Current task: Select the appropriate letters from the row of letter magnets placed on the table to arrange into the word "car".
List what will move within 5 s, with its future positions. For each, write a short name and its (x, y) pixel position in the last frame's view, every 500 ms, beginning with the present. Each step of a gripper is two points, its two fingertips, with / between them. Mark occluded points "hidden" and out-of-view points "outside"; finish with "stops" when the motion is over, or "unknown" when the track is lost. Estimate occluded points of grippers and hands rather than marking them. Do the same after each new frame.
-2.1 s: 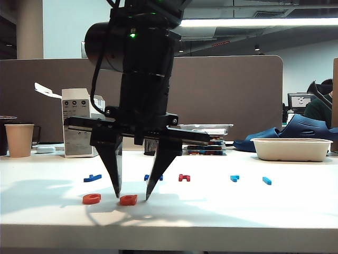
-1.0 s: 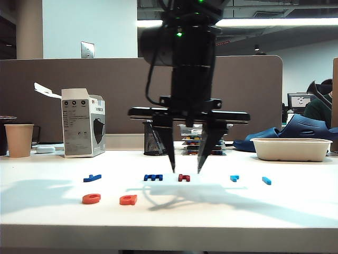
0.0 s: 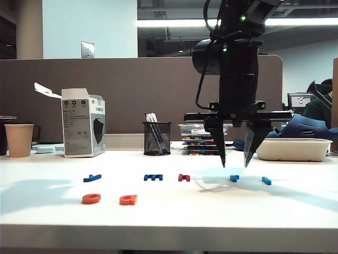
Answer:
light blue letter r magnet: (234, 178) (234, 178) (233, 178) (218, 173) (186, 172) (172, 184) (168, 200) stops
robot's right gripper: (225, 168)/(246, 169) (224, 183)/(243, 184) (229, 183)/(236, 183) (227, 184)/(229, 185) (174, 176)/(176, 176) (156, 180)/(159, 180) (160, 204)/(163, 205) (160, 205)/(163, 205) (159, 206)/(169, 207) (156, 202)/(173, 203) (154, 182)/(171, 184)

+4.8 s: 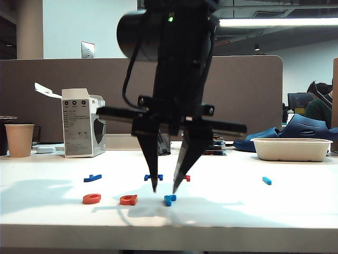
robot's right gripper: (154, 194)/(172, 196) (160, 157)/(176, 160) (223, 52)/(224, 52) outside outside outside outside outside stops

